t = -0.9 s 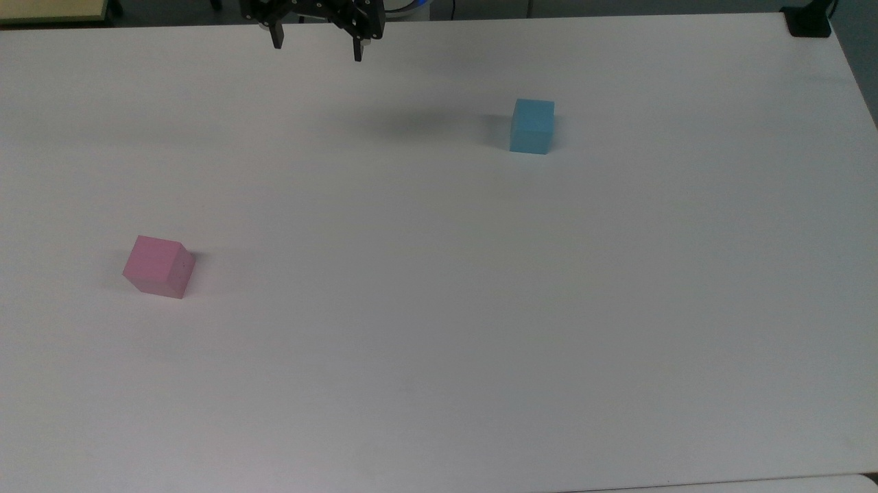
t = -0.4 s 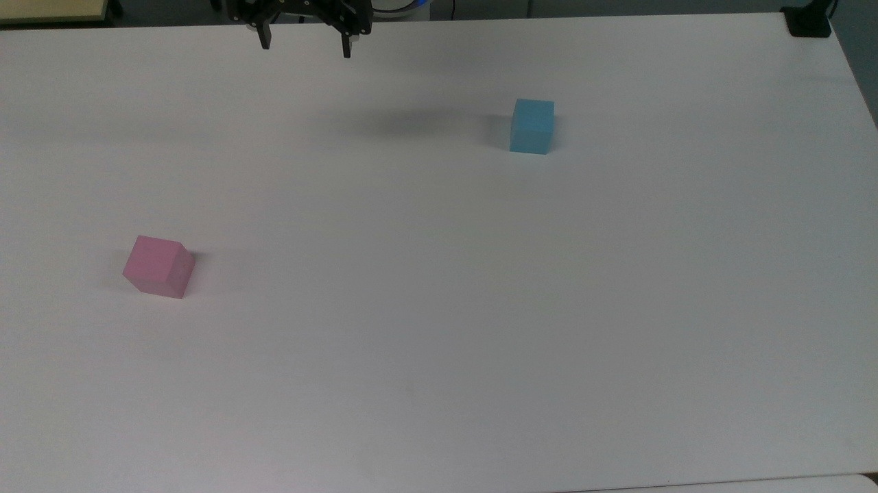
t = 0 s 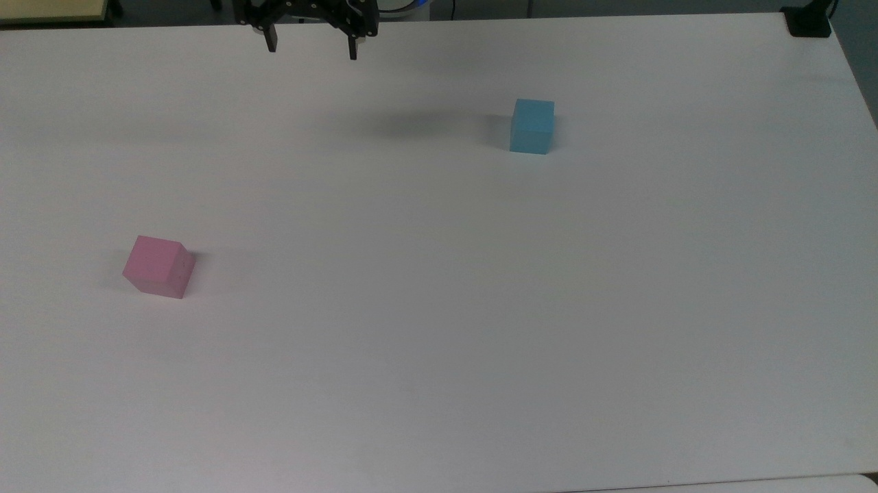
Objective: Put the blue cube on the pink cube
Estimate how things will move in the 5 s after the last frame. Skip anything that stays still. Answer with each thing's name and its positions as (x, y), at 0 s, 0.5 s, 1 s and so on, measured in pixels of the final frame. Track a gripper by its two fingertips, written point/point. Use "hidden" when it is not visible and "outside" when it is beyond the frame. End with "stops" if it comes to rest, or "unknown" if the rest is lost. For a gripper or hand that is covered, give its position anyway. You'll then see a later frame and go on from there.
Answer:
blue cube: (532, 126) (532, 126) (532, 126) (529, 126) (489, 125) (325, 131) (176, 170) (136, 216) (137, 232) (137, 244) (137, 249)
gripper: (277, 48)/(351, 55) (411, 82)/(478, 76) (502, 126)/(559, 122) (503, 126)/(555, 122) (498, 123)/(532, 121) (286, 121)/(327, 119) (148, 169)/(187, 172) (113, 207)/(153, 214) (118, 221)/(157, 229) (111, 225)/(165, 237) (113, 225)/(176, 240)

